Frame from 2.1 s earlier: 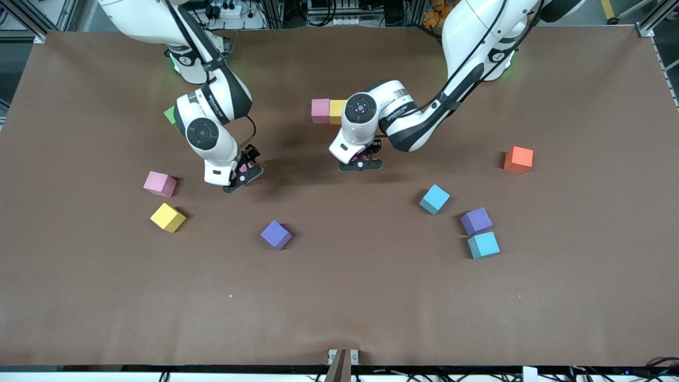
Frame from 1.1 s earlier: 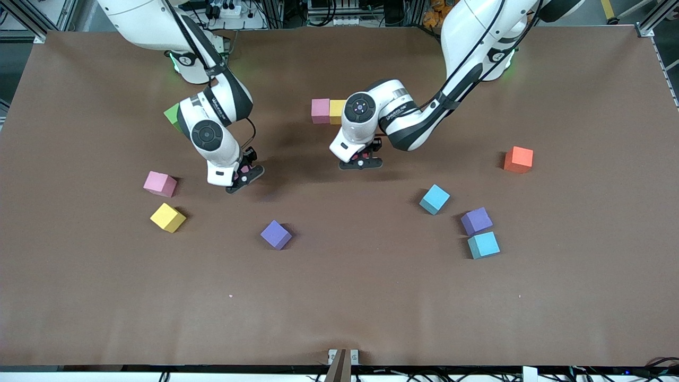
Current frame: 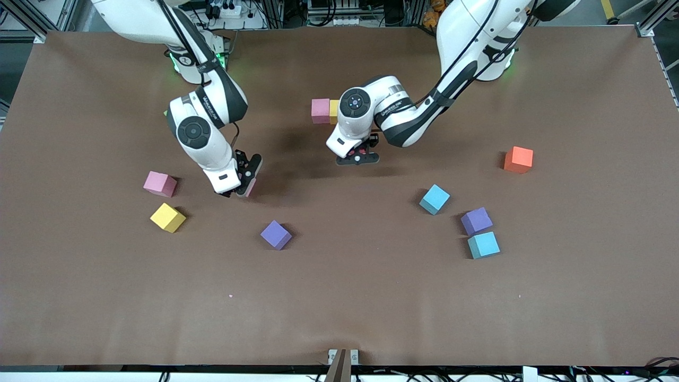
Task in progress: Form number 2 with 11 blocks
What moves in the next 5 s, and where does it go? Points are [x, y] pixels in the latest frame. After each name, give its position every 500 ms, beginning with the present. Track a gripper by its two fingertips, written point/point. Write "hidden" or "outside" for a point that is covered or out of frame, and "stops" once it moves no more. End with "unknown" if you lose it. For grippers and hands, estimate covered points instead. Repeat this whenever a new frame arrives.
pink block: [243, 184] [243, 185] [243, 185] [243, 185] [243, 185] [243, 185] [243, 185] [249, 183] [279, 175] [311, 157] [323, 152]
robot's left gripper: [346, 150]/[363, 148] [346, 149]/[363, 148] [346, 149]/[363, 147] [346, 148]/[362, 146] [347, 147]/[363, 146] [347, 147]/[366, 145] [341, 148]/[368, 146] [359, 169]/[388, 161] [422, 202]/[449, 185] [440, 205]/[464, 186] [434, 203]/[456, 184]
robot's right gripper: [234, 191]/[243, 175] [233, 193]/[240, 176] [233, 192]/[239, 175] [233, 193]/[239, 175] [233, 193]/[239, 176] [233, 193]/[239, 176] [234, 194]/[240, 176] [238, 192]/[244, 174] [271, 180]/[276, 162] [309, 162]/[313, 146] [321, 158]/[322, 142]

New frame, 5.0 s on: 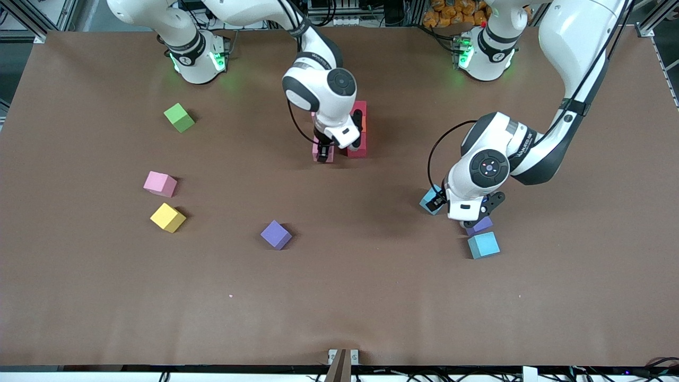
pink block: [323, 152] [332, 150] [336, 147] stops
light blue block: [434, 199] [434, 199] [434, 199] [434, 199] [434, 199] [434, 200] [436, 203] [434, 208] [420, 199] [398, 181] [369, 158]
robot's left gripper: [434, 203]/[457, 184] [433, 208]/[454, 189] [431, 210]/[450, 190] [429, 206]/[448, 187] [426, 208]/[445, 189] [428, 207]/[443, 193] [430, 210]/[442, 199] [431, 218]/[442, 205] [415, 208]/[424, 193] [396, 190]/[403, 172] [368, 167]/[372, 148]
robot's right gripper: [320, 158]/[321, 142] [329, 158]/[330, 142] [333, 156]/[333, 141] [333, 155]/[333, 140] [334, 153]/[334, 138] [335, 152]/[335, 137] [336, 155]/[336, 133] [334, 155]/[334, 132] [310, 161]/[315, 136] [251, 199]/[269, 174] [203, 218]/[227, 196]

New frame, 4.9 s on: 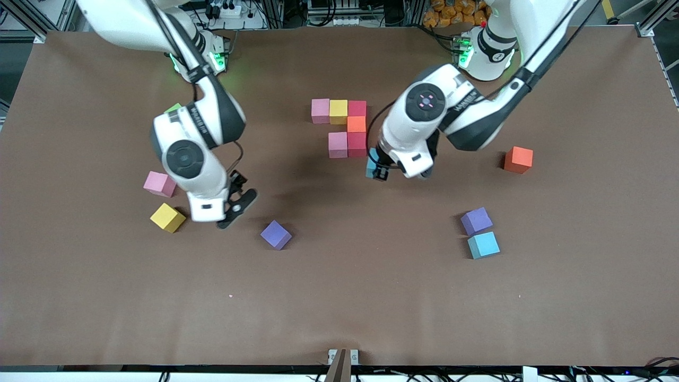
light blue block: [378, 164] [346, 140] [329, 142] [317, 136] [305, 129] [306, 132] [310, 136] [313, 140] [316, 144] stops
yellow block: [168, 218] [168, 218] [168, 218] [168, 218] [168, 218] [168, 218] [167, 218] [165, 222] [175, 222] [189, 220] [190, 219]
robot's left gripper: [377, 174]/[381, 156] [345, 149]/[345, 131] [331, 150]/[329, 133] [315, 151]/[314, 134] [303, 134]/[303, 118] [304, 139]/[305, 123] [310, 142]/[311, 126] [313, 147]/[313, 132] [315, 149]/[316, 134] [317, 152]/[317, 137] [318, 154]/[319, 139]
robot's right gripper: [217, 213]/[239, 190] [166, 229]/[191, 209] [154, 236]/[179, 217] [153, 230]/[175, 210] [160, 232]/[179, 210] [162, 232]/[180, 210] [165, 229]/[178, 215] [161, 232]/[173, 218] [174, 232]/[186, 217] [183, 230]/[195, 215] [183, 227]/[195, 212]

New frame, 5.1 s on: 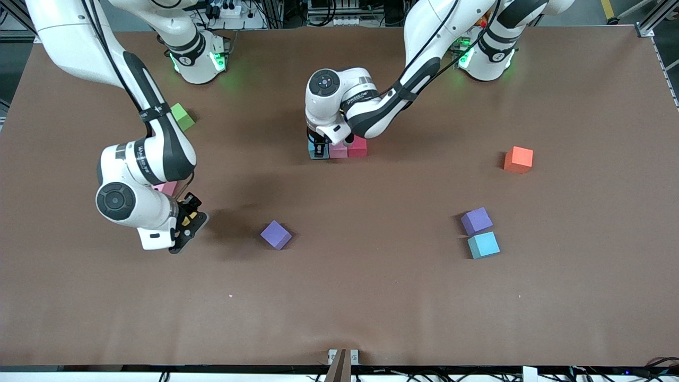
yellow block: [190, 219] [195, 218] [198, 218] [206, 216] [220, 212] [225, 204] [263, 190] [293, 179] [313, 176] [321, 173] [321, 170]
robot's left gripper: [318, 154]/[319, 139] [320, 154]/[320, 139] [319, 156]/[320, 135] [314, 157]/[315, 132] [306, 152]/[308, 127] [326, 176]/[325, 150] [387, 227]/[394, 200] [441, 239]/[461, 219] [474, 242]/[500, 229] [471, 233]/[497, 220] [472, 228]/[498, 216]
robot's right gripper: [183, 227]/[195, 212] [187, 225]/[200, 211] [189, 224]/[203, 211] [194, 223]/[208, 210] [213, 217]/[228, 206] [216, 212]/[232, 202] [254, 195]/[271, 189] [288, 181]/[305, 178] [305, 177]/[322, 175] [312, 174]/[329, 173] [313, 173]/[329, 171]

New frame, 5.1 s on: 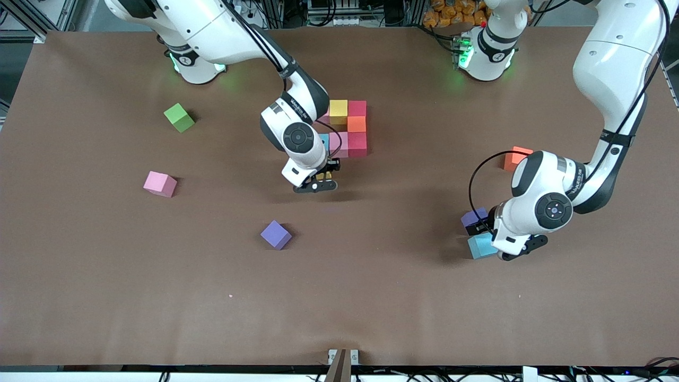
purple block: [476, 221] [476, 221] [476, 221] [476, 221] [475, 224] [453, 225] [427, 226] [400, 226] [366, 218] [345, 212] [334, 207]
robot's left gripper: [473, 228]/[498, 216] [471, 227]/[496, 215] [469, 228]/[495, 216] [469, 228]/[488, 219] [470, 230]/[485, 223] [451, 233]/[467, 227] [428, 234]/[445, 228] [389, 227]/[407, 221] [355, 218]/[373, 213] [331, 212]/[348, 208] [323, 206]/[340, 201]
robot's right gripper: [313, 173]/[329, 171] [313, 171]/[329, 169] [314, 170]/[330, 168] [314, 169]/[330, 167] [314, 168]/[330, 167] [309, 168]/[334, 165] [307, 167]/[334, 164] [282, 190]/[310, 183] [252, 220]/[278, 202] [214, 240]/[237, 219] [179, 229]/[203, 210]

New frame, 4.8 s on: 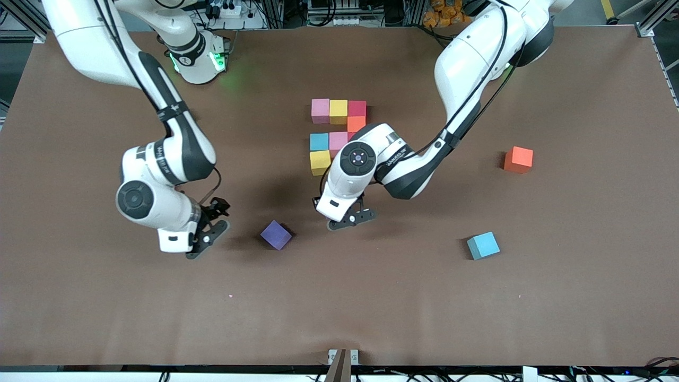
purple block: [335, 209] [333, 206] [330, 203] [329, 200] [327, 197] [325, 194] [324, 192] [323, 190] stops
robot's left gripper: [325, 209]/[341, 204] [323, 204]/[340, 200] [320, 201]/[336, 197] [319, 199]/[335, 195] [319, 196]/[335, 193] [317, 194]/[333, 192] [315, 192]/[331, 189] [313, 189]/[329, 187] stops
robot's right gripper: [201, 235]/[224, 214] [161, 220]/[188, 207] [125, 198]/[153, 200] [121, 179]/[144, 188] [137, 182]/[159, 190] [150, 183]/[172, 189] [148, 181]/[172, 187] [152, 176]/[176, 181] [157, 178]/[174, 181] [158, 182]/[173, 184] [156, 184]/[172, 186]

